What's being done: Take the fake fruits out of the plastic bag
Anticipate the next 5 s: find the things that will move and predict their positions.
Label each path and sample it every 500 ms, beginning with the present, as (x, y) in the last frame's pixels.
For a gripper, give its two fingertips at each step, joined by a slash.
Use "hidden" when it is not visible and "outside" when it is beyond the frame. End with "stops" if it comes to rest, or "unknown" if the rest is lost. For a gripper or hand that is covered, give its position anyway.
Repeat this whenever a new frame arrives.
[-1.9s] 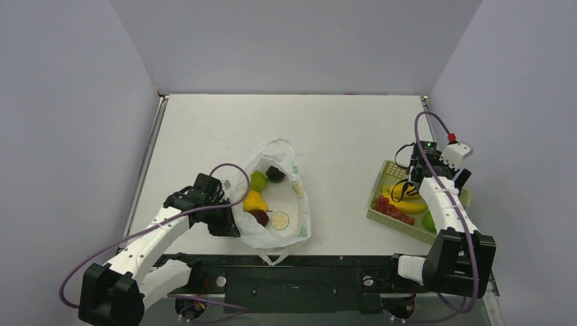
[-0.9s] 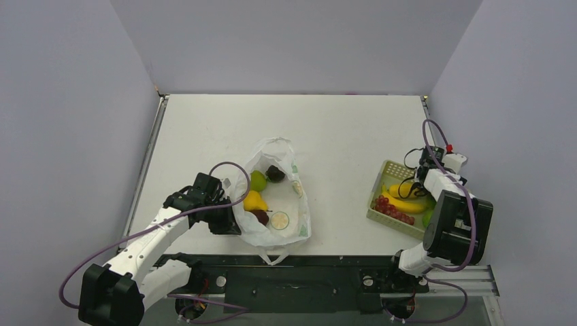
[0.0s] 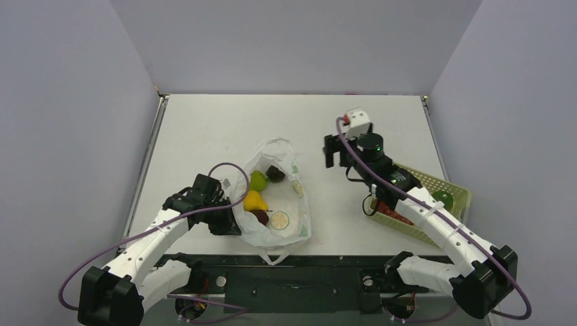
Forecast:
dark red apple: (259, 217) (261, 216) (261, 216) hidden hidden hidden hidden hidden hidden (307, 158) hidden
robot's left gripper: (240, 233)/(240, 233) (239, 232)/(239, 232) (236, 232)/(236, 232) (235, 232)/(235, 232) (229, 237)/(229, 237) (230, 238)/(230, 238) (230, 238)/(230, 238) (229, 235)/(229, 235) (231, 232)/(231, 232) stops
robot's right gripper: (324, 149)/(347, 142) (263, 216)/(270, 197) (265, 219)/(269, 199) (257, 221)/(258, 199) (256, 222)/(257, 205) (250, 228)/(252, 209) (250, 222)/(253, 205) (256, 216)/(259, 199) (263, 195)/(269, 177) (336, 159)/(354, 155) (383, 162)/(399, 169)

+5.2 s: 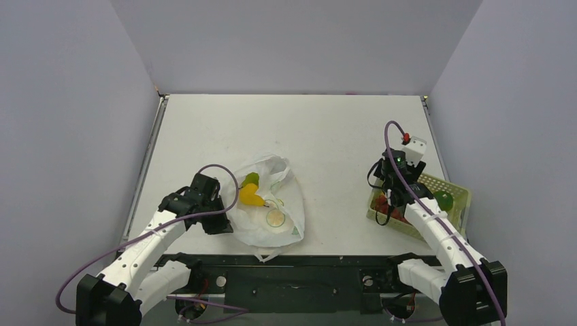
white plastic bag: (264, 204) (264, 204) (264, 204) (264, 204) (264, 204) (265, 204) (267, 199) (270, 191) stops
robot's left gripper: (232, 231)/(232, 231) (232, 231)/(232, 231) (232, 230)/(232, 230) (233, 230)/(233, 230) (233, 231)/(233, 231) (232, 230)/(232, 230) (232, 227)/(232, 227) (232, 227)/(232, 227) (235, 219)/(235, 219) stops
robot's right gripper: (387, 168)/(403, 176) (388, 177)/(403, 184) (385, 172)/(406, 181) (362, 150)/(386, 155) (276, 172)/(291, 158) (240, 203)/(243, 197) (253, 198)/(258, 190) (281, 167)/(290, 158) (253, 194)/(265, 177) (247, 193)/(261, 177) (245, 188)/(255, 178)

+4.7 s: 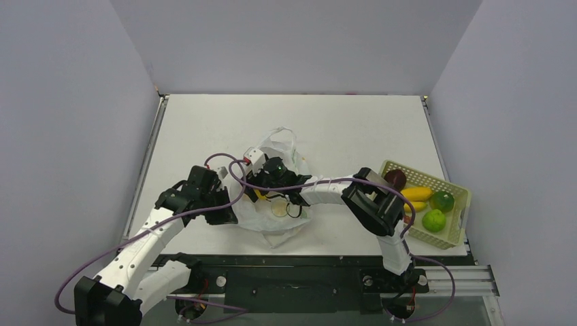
yellow pear: (258, 191) (261, 191) (299, 174) (337, 159) hidden hidden hidden hidden (416, 183) stops
robot's left gripper: (237, 221)/(237, 221) (237, 222)/(237, 222) (240, 220)/(240, 220) (239, 219)/(239, 219) (239, 218)/(239, 218) (240, 220)/(240, 220) (240, 222)/(240, 222) (240, 222)/(240, 222) (241, 214)/(241, 214) (242, 207)/(242, 207) (241, 209)/(241, 209)
robot's right gripper: (243, 190)/(255, 177) (247, 189)/(257, 179) (261, 179)/(272, 167) (342, 154)/(360, 152) (411, 172)/(427, 181) (414, 181)/(429, 188) (408, 170)/(430, 179) (360, 150)/(385, 151) (266, 178)/(280, 165) (269, 171)/(284, 156) (270, 165)/(283, 150)

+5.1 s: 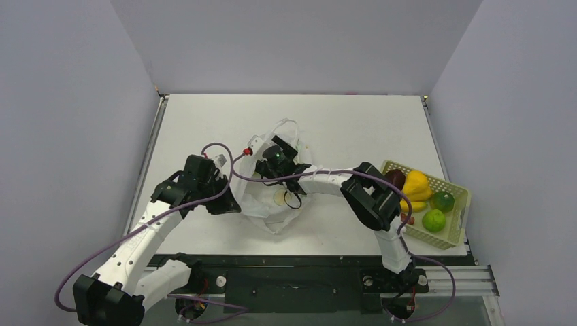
white plastic bag: (273, 178) (270, 175) (270, 178) (273, 181) (274, 181) (277, 181) (288, 195) stops
green pear: hidden hidden (261, 163) hidden (264, 163) hidden hidden (297, 216) (291, 207) (289, 206) (274, 207)
dark purple mangosteen: hidden hidden hidden hidden (279, 157) (280, 155) hidden hidden (279, 173) (281, 175) (273, 178)
robot's left gripper: (240, 210)/(240, 210) (239, 212)/(239, 212) (238, 213)/(238, 213) (224, 196)/(233, 195) (239, 159)/(251, 159) (263, 158)/(263, 158) (261, 150)/(266, 149) (246, 172)/(254, 171) (254, 198)/(262, 196) (275, 194)/(282, 193) (256, 199)/(256, 199)
robot's right gripper: (270, 164)/(283, 149) (275, 147)/(277, 145) (283, 169)/(283, 169) (269, 212)/(269, 212) (278, 185)/(287, 179) (296, 171)/(307, 168) (280, 185)/(290, 182) (277, 197)/(296, 189) (288, 218)/(303, 201) (281, 216)/(297, 202) (272, 208)/(289, 195)

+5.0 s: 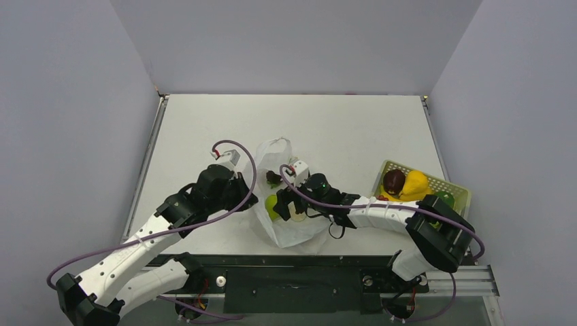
green pear: (274, 206) (271, 211) (275, 208) (299, 180) hidden hidden hidden hidden hidden (429, 202) (429, 202)
robot's left gripper: (257, 199)/(257, 199) (252, 208)/(252, 208) (250, 210)/(250, 210) (248, 212)/(248, 212) (249, 212)/(249, 212) (248, 205)/(248, 205) (250, 205)/(250, 205) stops
robot's right gripper: (273, 209)/(290, 196) (263, 213)/(278, 200) (269, 208)/(280, 198) (313, 175)/(329, 169) (394, 163)/(410, 172) (430, 187)/(444, 202) (432, 191)/(444, 205) (425, 196)/(438, 208) (422, 183)/(444, 201) (326, 161)/(352, 157) (271, 202)/(286, 188)

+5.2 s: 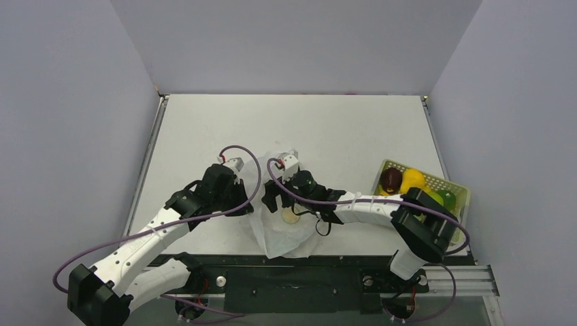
white plastic bag: (283, 204) (282, 202) (281, 201) (278, 191) (277, 183) (281, 181) (274, 168) (247, 139) stops
dark purple mangosteen: hidden hidden hidden hidden hidden (271, 162) (269, 145) hidden hidden hidden hidden
robot's left gripper: (253, 209)/(253, 209) (256, 206)/(256, 206) (257, 205)/(257, 205) (257, 203)/(257, 203) (240, 202)/(240, 202) (238, 198)/(238, 198) (222, 160)/(222, 160) (196, 132)/(205, 127) (180, 128)/(191, 121) (184, 136)/(199, 131) (177, 143)/(195, 141)
robot's right gripper: (263, 199)/(280, 189) (263, 181)/(278, 183) (261, 175)/(278, 178) (239, 166)/(257, 171) (273, 167)/(285, 169) (262, 165)/(273, 162) (279, 140)/(292, 139) (375, 153)/(390, 159) (405, 184)/(419, 192) (387, 191)/(401, 197) (383, 194)/(400, 201)

